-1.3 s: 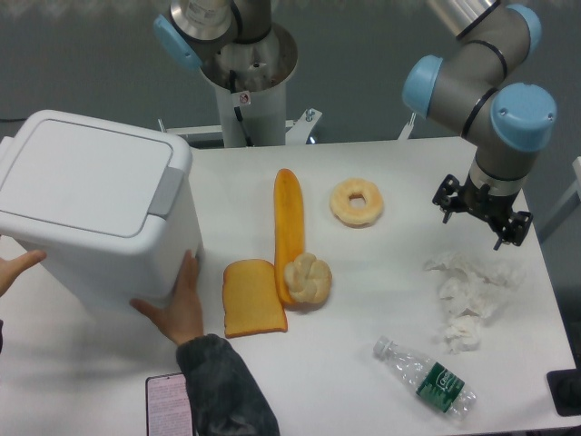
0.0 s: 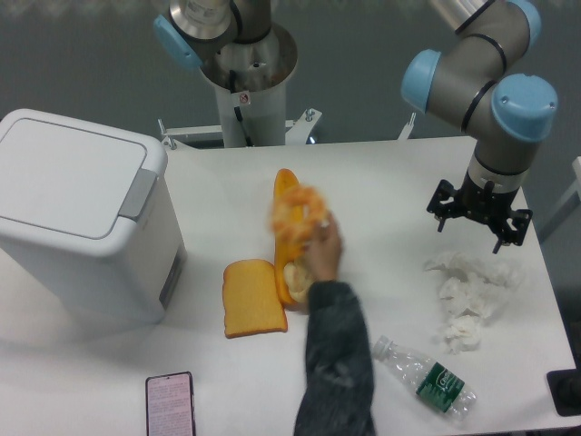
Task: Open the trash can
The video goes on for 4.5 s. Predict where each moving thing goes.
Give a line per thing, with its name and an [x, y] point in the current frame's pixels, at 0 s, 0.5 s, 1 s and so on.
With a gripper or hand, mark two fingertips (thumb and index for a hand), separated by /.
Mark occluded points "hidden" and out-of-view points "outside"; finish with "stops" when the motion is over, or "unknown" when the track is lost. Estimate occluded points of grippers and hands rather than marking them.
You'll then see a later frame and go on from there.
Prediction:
ring-shaped donut: [298, 214] [239, 276] stops
human hand on the right: [304, 243]/[318, 223] [227, 296]/[238, 284] [190, 382]/[210, 353] [170, 430]/[195, 391] outside outside outside outside outside outside
gripper: [494, 246]/[443, 226] [498, 249]/[446, 230] [495, 252]/[448, 238] [418, 249]/[401, 247] [288, 254]/[281, 253] [187, 225]/[180, 223] [149, 199]/[138, 196] [145, 200]/[134, 196] [168, 200]/[115, 182] [270, 195]/[201, 183]

